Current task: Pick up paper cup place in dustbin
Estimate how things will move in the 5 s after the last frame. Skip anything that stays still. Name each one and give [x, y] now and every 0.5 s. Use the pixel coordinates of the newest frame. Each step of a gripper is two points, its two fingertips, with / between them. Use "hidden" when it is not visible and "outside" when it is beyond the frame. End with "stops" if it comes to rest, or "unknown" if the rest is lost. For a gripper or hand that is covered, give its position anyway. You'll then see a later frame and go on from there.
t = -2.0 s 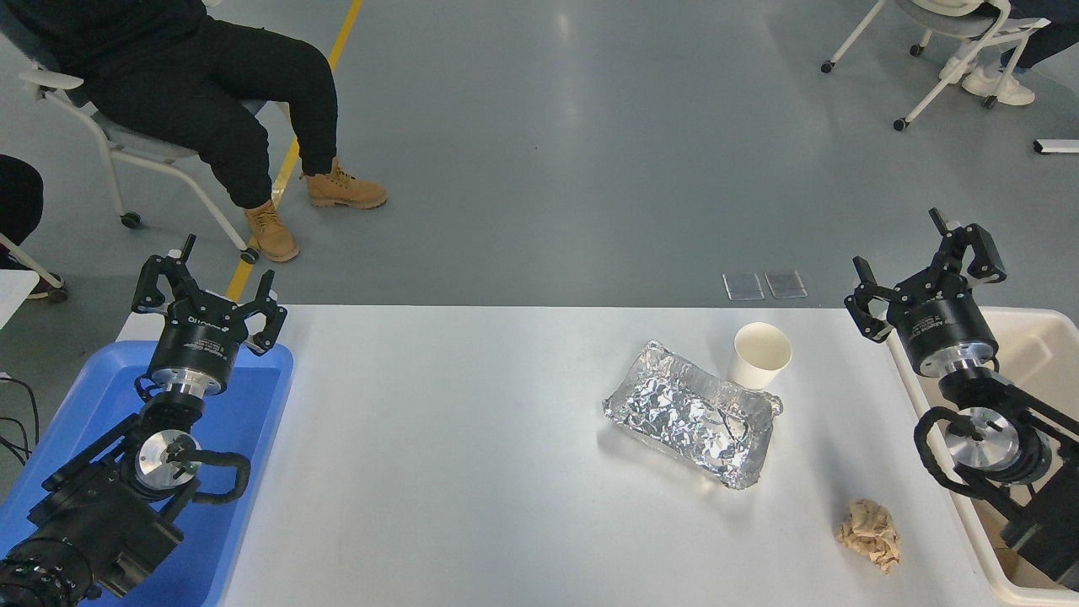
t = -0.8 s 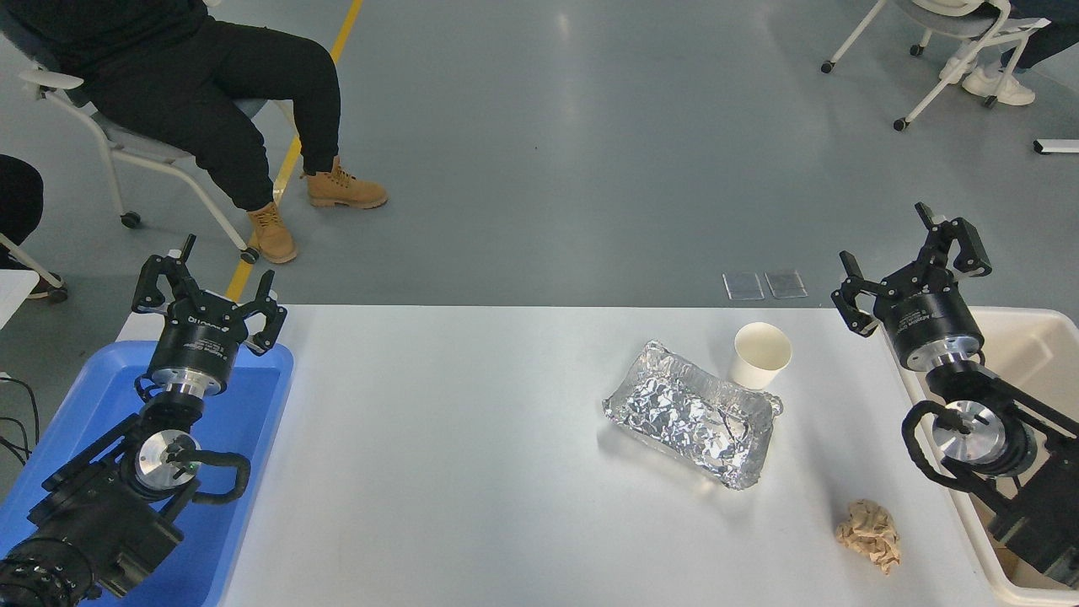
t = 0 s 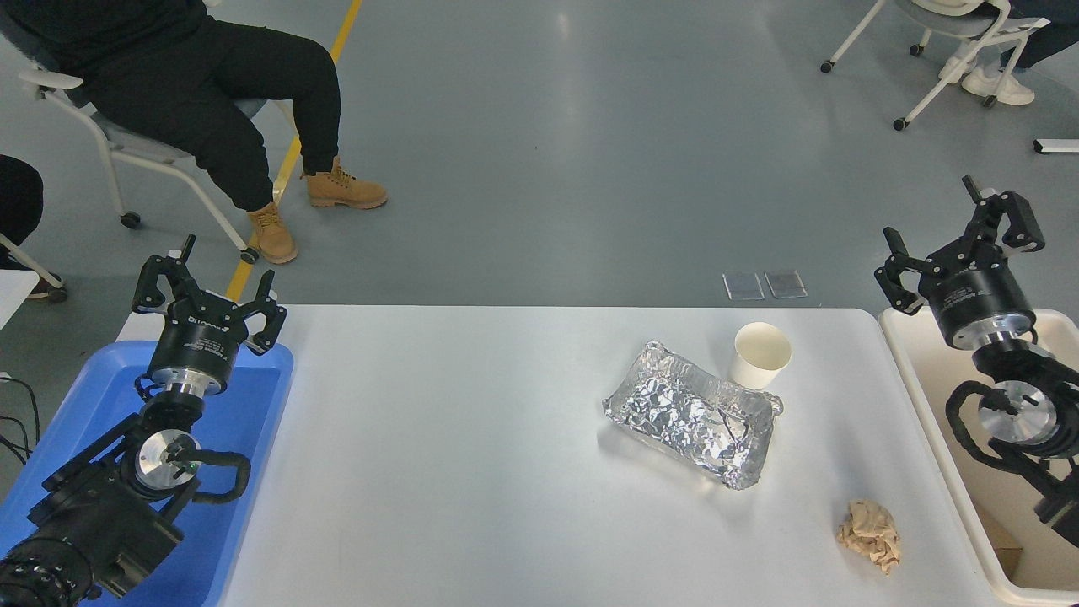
robot's right gripper: [970, 180]/[896, 228] [982, 130]/[937, 200] [953, 170]/[975, 240] [918, 175]/[984, 222] [811, 225]/[891, 256] [769, 274]/[855, 295] [769, 307]/[850, 327] [799, 317]/[869, 338] [781, 337]/[845, 358] [781, 348]/[841, 369] [795, 370]/[795, 370]

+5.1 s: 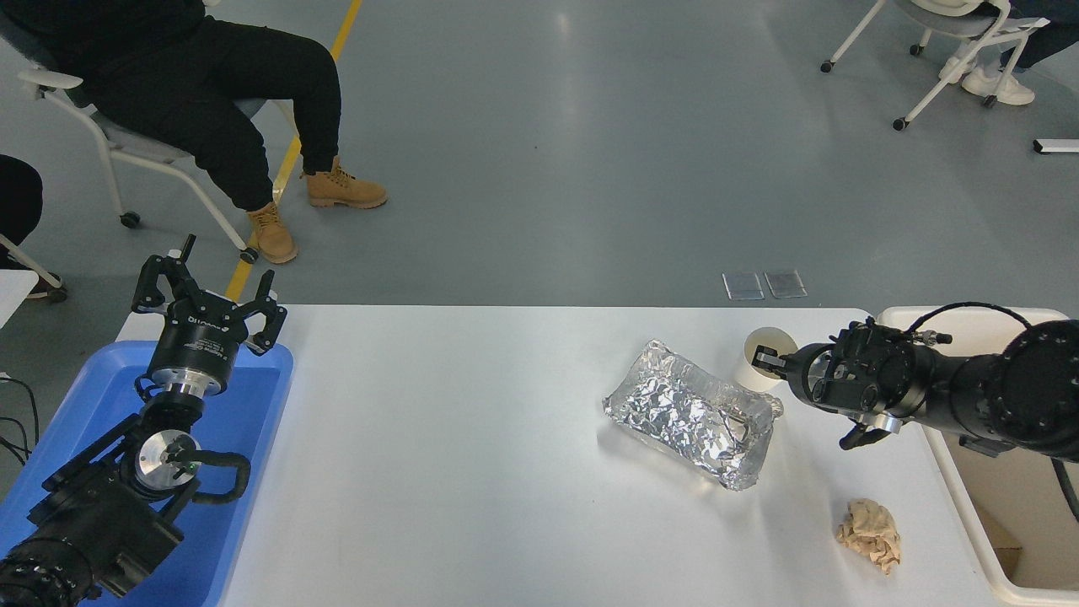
white paper cup: [765, 359] [762, 337] [803, 260] [847, 150] [899, 100] [1018, 69] hidden hidden [1054, 436] hidden hidden
robot's right gripper: [787, 369]/[787, 369] [783, 344]/[783, 344] [828, 266]/[828, 266] [879, 156]/[879, 156] [915, 106]/[915, 106] outside outside outside [1077, 428]/outside [1046, 407]/outside [901, 228]/[939, 283]

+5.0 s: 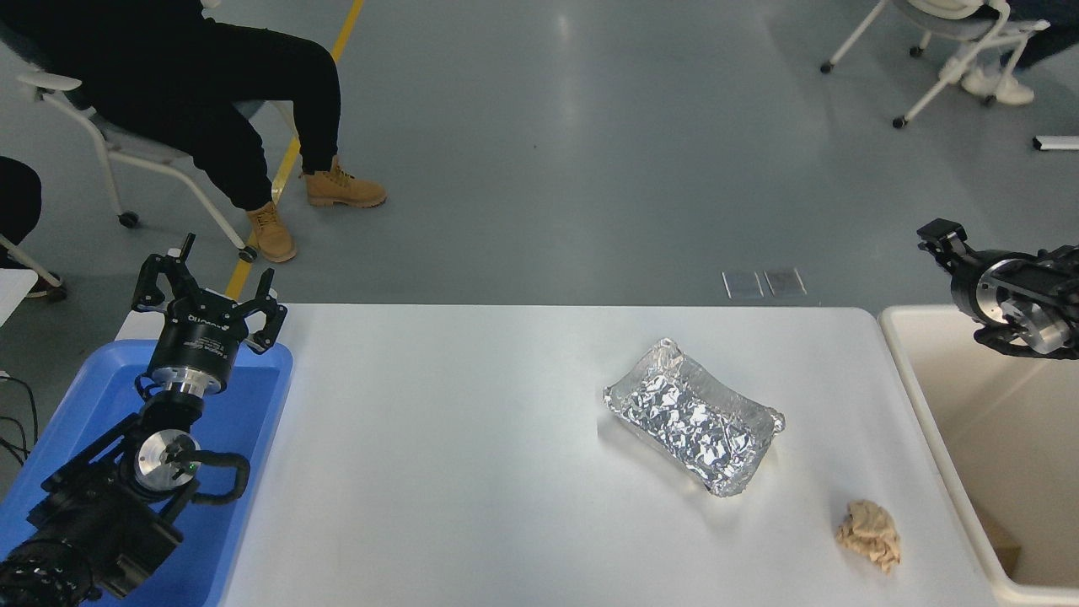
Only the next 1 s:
robot's right gripper: [905, 232]/[943, 287] [742, 175]/[804, 211] [757, 275]/[836, 301]

